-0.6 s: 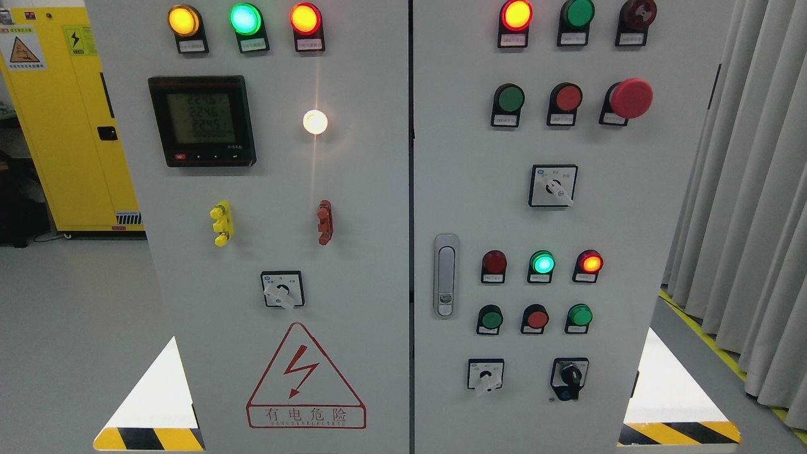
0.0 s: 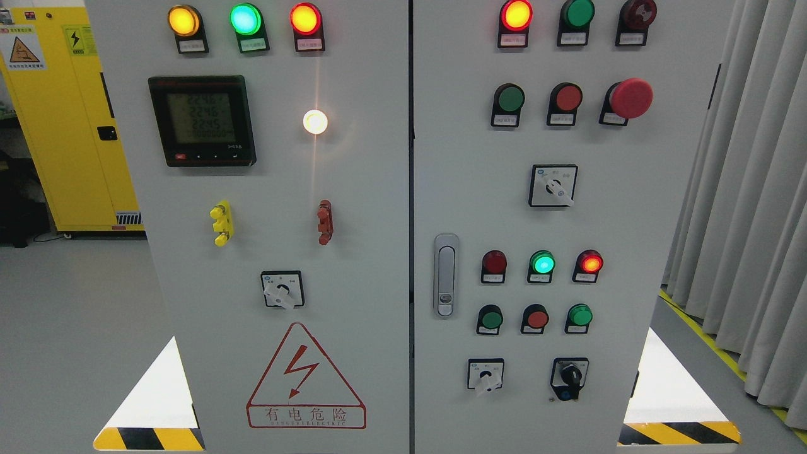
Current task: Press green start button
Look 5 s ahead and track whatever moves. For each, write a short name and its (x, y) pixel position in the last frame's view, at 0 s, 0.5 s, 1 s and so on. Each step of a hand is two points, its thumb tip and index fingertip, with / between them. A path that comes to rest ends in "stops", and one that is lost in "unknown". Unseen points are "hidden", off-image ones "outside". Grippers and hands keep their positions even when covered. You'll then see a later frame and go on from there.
robot hand: outside outside outside outside outside outside outside (532, 453)/(517, 370) (521, 428)/(506, 347) (512, 412)/(497, 334) (507, 405)/(495, 329)

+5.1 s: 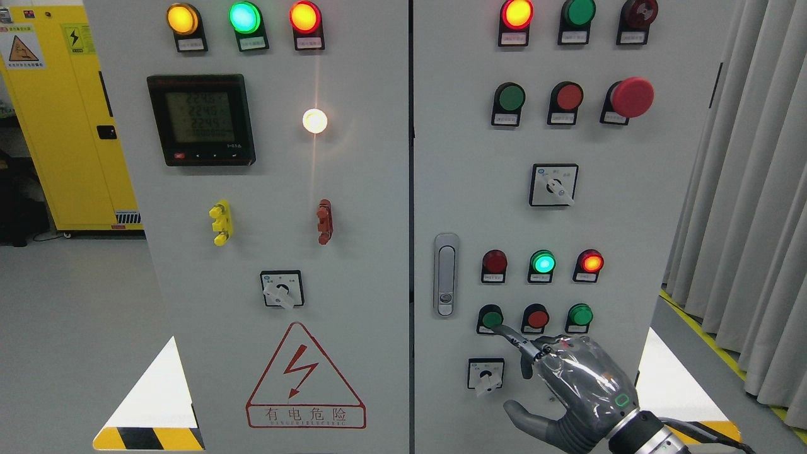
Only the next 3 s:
robot hand: (506, 404)/(494, 328) (505, 399)/(495, 325) (505, 402)/(497, 325) (505, 405)/(499, 327) (506, 418)/(503, 335) (511, 448)/(516, 362) (525, 453)/(531, 375)

